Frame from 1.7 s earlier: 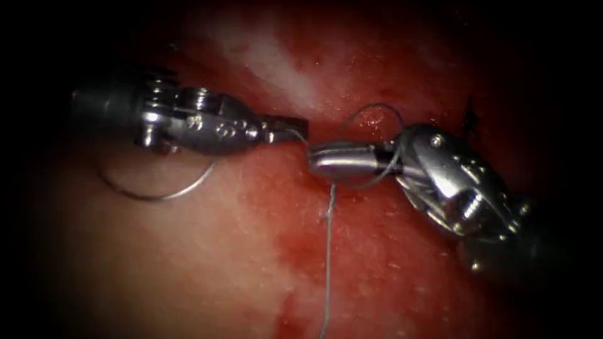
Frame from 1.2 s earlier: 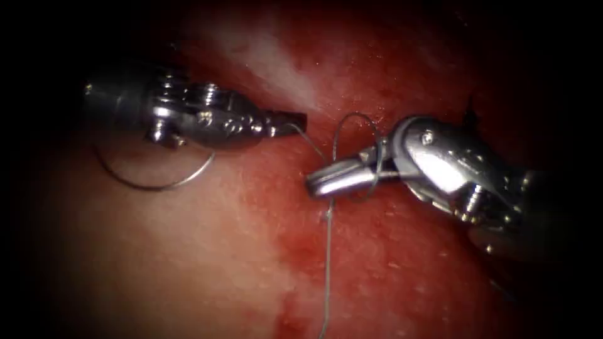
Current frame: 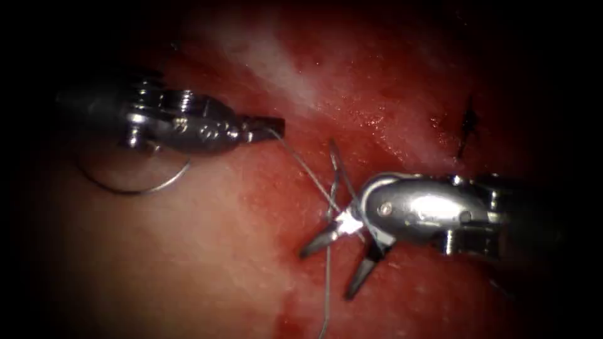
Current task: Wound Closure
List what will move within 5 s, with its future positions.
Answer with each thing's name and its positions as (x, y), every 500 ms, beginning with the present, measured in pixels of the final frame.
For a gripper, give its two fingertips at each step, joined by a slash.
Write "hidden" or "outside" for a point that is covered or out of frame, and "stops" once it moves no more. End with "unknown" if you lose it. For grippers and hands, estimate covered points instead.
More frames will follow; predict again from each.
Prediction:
curved metal suture needle: (133, 180) (124, 190) (109, 218) (68, 281) hidden hidden hidden hidden hidden hidden hidden
long grey suture thread: (330, 203) (326, 207) (319, 215) (313, 220) (303, 225) (303, 227) (306, 227) (311, 225) stops
short grey suture tail: (328, 294) (328, 294) (306, 296) (301, 270) (315, 198) (327, 171) (336, 160) (347, 143) (359, 126) (359, 120) (351, 121)
left gripper: (284, 123)/(284, 133) (275, 132)/(274, 142) (266, 162)/(265, 173) (222, 219)/(221, 231) (178, 297)/(176, 308) outside outside outside outside outside outside
right gripper: (302, 255)/(349, 298) (288, 268)/(334, 306) (307, 285)/(314, 294) (306, 265)/(312, 272) (326, 199)/(331, 208) (339, 176)/(344, 186) (345, 169)/(349, 179) (353, 155)/(355, 164) (361, 141)/(361, 149) (358, 135)/(357, 142) (348, 134)/(347, 140)

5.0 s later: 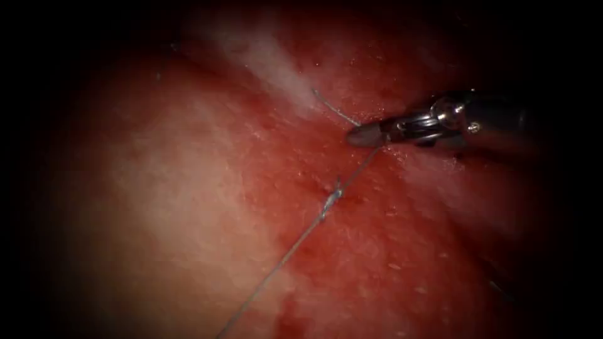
curved metal suture needle: hidden hidden hidden hidden hidden hidden (181, 89) (188, 118) (186, 142) (187, 162) (194, 165)
long grey suture thread: (313, 224) (303, 225) (311, 216) (326, 185) (335, 144) (366, 152) (402, 171) (392, 176) (381, 165) (372, 157) (370, 157)
short grey suture tail: (351, 121) (364, 116) (380, 114) (386, 114) stops
left gripper: outside outside outside outside (210, 57)/(207, 68) (277, 64)/(274, 75) (360, 73)/(357, 85) (354, 104)/(352, 113) (346, 127)/(345, 137) (343, 147)/(341, 156) (347, 150)/(345, 159)
right gripper: (348, 134)/(347, 140) (371, 100)/(360, 120) (417, 60)/(403, 93) (434, 46)/(421, 84) (425, 47)/(413, 85) (393, 76)/(383, 110) (355, 112)/(347, 140) (356, 105)/(349, 135) (373, 97)/(354, 119) (388, 94)/(361, 109) (378, 107)/(364, 115)

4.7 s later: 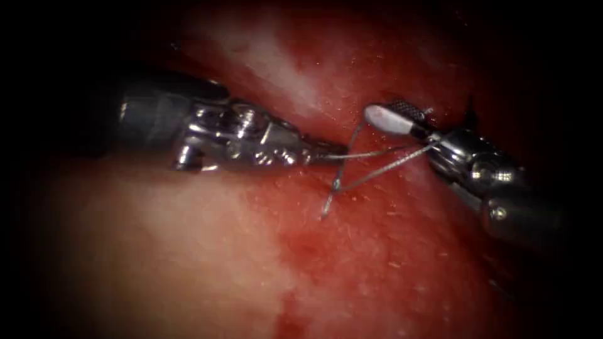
curved metal suture needle: (193, 165) (194, 165) (192, 166) (186, 167) (173, 155) (171, 93) (189, 35) hidden hidden hidden hidden
long grey suture thread: (372, 157) (368, 157) (365, 156) (364, 156) (360, 152) (353, 147) (344, 137) (339, 136) (337, 142) (334, 146) (334, 149)
short grey suture tail: (386, 114) (386, 114) (386, 114) (387, 112) (387, 109) (387, 136) (370, 181) (355, 212) (350, 229) (346, 248) (344, 256)
left gripper: (348, 150)/(346, 158) (346, 150)/(344, 160) (344, 152)/(342, 161) (337, 151)/(336, 161) (323, 142)/(321, 151) (310, 80)/(306, 89) outside outside outside outside outside
right gripper: (388, 101)/(365, 111) (372, 112)/(363, 117) (363, 114)/(360, 118) (362, 105)/(359, 108) (364, 102)/(361, 106) (356, 133)/(354, 138) (338, 180)/(335, 186) (326, 213)/(323, 220) (324, 232)/(322, 238) (324, 252)/(321, 259) (325, 262)/(322, 268)

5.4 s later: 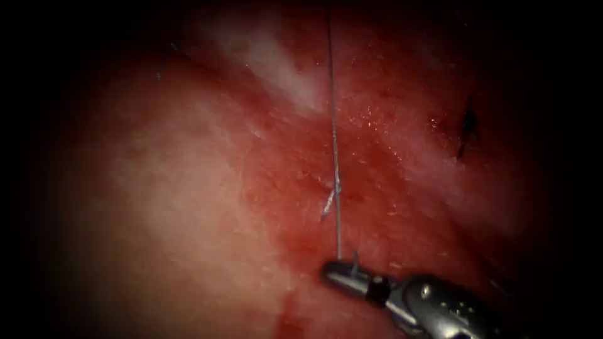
long grey suture thread: (335, 151) (335, 153) (330, 160) (330, 172) (336, 179) stops
short grey suture tail: (344, 260) (335, 263) (322, 269) (325, 278) (352, 277) (367, 277) stops
right gripper: (325, 267)/(322, 273) (317, 271)/(313, 277) (307, 287)/(300, 302) (325, 277)/(311, 308) (373, 198)/(352, 243) (383, 142)/(355, 190) (346, 117)/(317, 160) (313, 106)/(285, 147) (292, 117)/(268, 158) (283, 127)/(275, 142) (288, 120)/(273, 154)

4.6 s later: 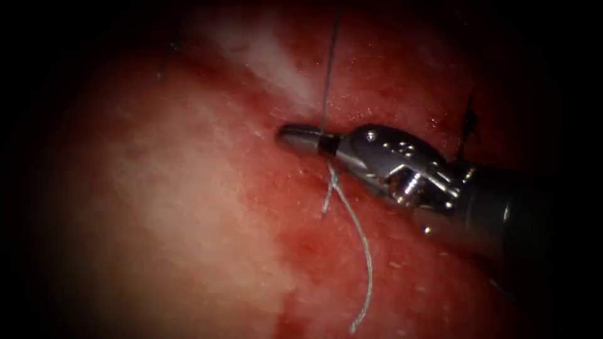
curved metal suture needle: hidden hidden hidden (170, 8) (252, 17) (323, 73) (334, 106) stops
long grey suture thread: (336, 179) (337, 179) (363, 164) (396, 144) (453, 134) (473, 150) (467, 162) stops
short grey suture tail: (367, 277) (370, 277) (371, 277) (372, 276) (372, 276) (372, 276) (372, 276) (372, 276) (372, 276) (375, 273) (381, 265)
left gripper: outside outside outside outside outside (450, 11)/(421, 64) (420, 6)/(393, 69) (388, 99)/(351, 170) (385, 238)/(335, 296) (395, 302)/(355, 332) (385, 304)/(376, 316)
right gripper: (281, 129)/(277, 137) (290, 118)/(272, 158) (354, 114)/(336, 157) (432, 112)/(416, 151) outside outside outside outside outside outside (541, 118)/(529, 169)

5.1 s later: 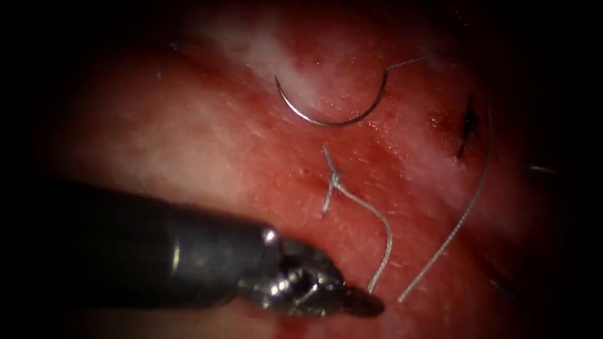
short grey suture tail: (383, 264) (343, 252) (321, 244) (323, 241) (324, 240) (316, 234) (258, 192) (187, 137) (183, 113) (160, 110) (155, 109)
left gripper: (383, 304)/(380, 313) (353, 281)/(350, 289) (341, 266)/(336, 276) (343, 273)/(338, 282) (343, 274)/(339, 284) (340, 275)/(335, 285) (286, 228)/(281, 239) (216, 156)/(211, 173) (213, 115)/(207, 156) (140, 138)/(137, 172) (189, 158)/(185, 211)
right gripper: (541, 118)/(529, 169) (468, 135)/(449, 192) (361, 179)/(350, 242) (315, 165)/(303, 228) (287, 158)/(274, 220) (278, 174)/(272, 203) (327, 160)/(317, 192) (399, 125)/(377, 191) (416, 125)/(393, 189) (423, 126)/(401, 190) (454, 137)/(431, 203)

